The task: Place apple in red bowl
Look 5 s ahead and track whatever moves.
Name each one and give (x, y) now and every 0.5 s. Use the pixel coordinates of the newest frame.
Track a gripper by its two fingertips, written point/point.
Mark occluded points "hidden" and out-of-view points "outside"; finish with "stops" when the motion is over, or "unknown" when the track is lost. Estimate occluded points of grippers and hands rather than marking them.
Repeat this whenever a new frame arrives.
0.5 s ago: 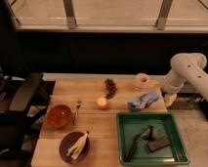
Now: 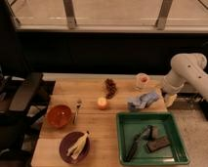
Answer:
robot's right gripper: (165, 107)/(152, 91) (165, 107)/(152, 91) (165, 107)/(152, 91) (164, 107)/(151, 91) (153, 101)/(139, 86) (133, 97)/(118, 84) (127, 96)/(112, 84) (121, 98)/(106, 87) (110, 102)/(94, 94) (109, 107)/(94, 98) (106, 109)/(95, 102)

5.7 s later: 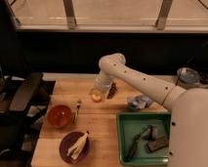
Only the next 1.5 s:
red-yellow apple: (97, 96) (76, 100) (58, 107) (52, 112)
robot's right gripper: (98, 100)/(96, 99) (80, 101)/(78, 100) (58, 109)/(55, 108) (59, 116)/(43, 114)

